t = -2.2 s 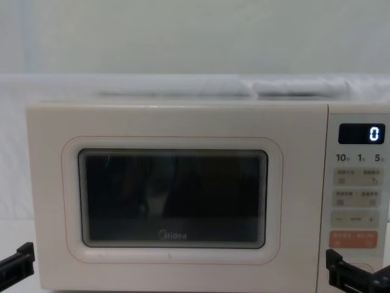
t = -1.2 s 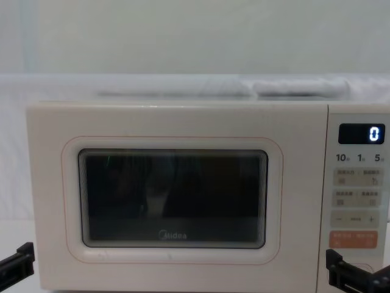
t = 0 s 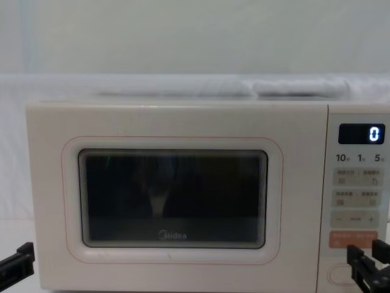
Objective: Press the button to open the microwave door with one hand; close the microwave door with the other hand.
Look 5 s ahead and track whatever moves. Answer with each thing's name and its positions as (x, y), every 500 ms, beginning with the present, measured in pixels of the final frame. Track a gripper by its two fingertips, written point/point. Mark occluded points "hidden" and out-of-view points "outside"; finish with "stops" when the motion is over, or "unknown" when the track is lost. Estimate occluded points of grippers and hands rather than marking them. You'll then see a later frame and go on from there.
right gripper: (350, 253)/(376, 248) (356, 253)/(374, 249) (361, 253)/(372, 250) (359, 255)/(366, 253) (348, 269)/(355, 267) (341, 283)/(348, 281) (343, 286)/(350, 285) (350, 282)/(357, 281) (351, 277)/(357, 276) (348, 275)/(355, 274) (343, 272)/(350, 271)

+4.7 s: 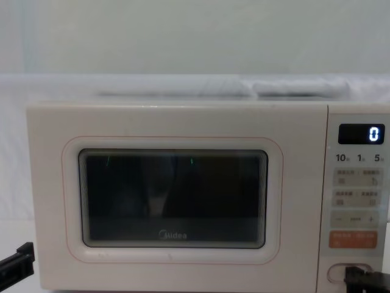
cream microwave door with window: (177, 198) (176, 199) (151, 204) (90, 206) (41, 206) stops
right gripper: (348, 275)/(354, 273) (340, 271)/(347, 270) (337, 272)/(344, 270) (352, 278)/(359, 277) (364, 283)/(371, 282) outside outside outside outside outside outside

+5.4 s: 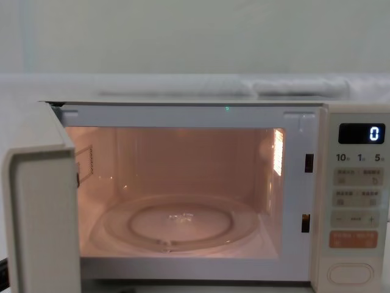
cream microwave door with window: (41, 206) (41, 206) (41, 206) (41, 206) (41, 206) (41, 206) (41, 206) (41, 206) (41, 206) (67, 206) (110, 205)
left gripper: (28, 248)/(32, 251) (28, 248)/(32, 251) (28, 248)/(32, 251) (21, 246)/(25, 250) (7, 248)/(10, 251) outside outside outside outside outside outside

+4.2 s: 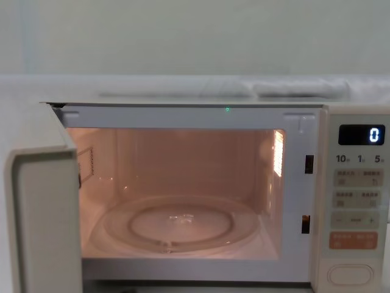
cream microwave door with window: (41, 206) (84, 205) (127, 204) (169, 203) (181, 201) (184, 200) (183, 199) (182, 198) (179, 198) (177, 198) (175, 198)
left gripper: outside outside outside (163, 106)/(169, 109) (211, 119)/(216, 121) (245, 123)/(251, 125) (271, 126)/(278, 128) (283, 128)/(290, 130) (286, 128)/(293, 130) (290, 128)/(296, 130) (286, 127)/(292, 129)

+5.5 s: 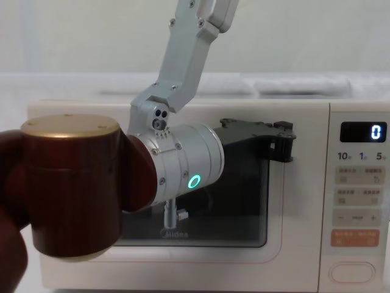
left gripper: (284, 129)/(290, 131) (301, 110)/(308, 112) (235, 117)/(243, 119) (69, 153)/(76, 156) outside outside outside outside outside outside outside

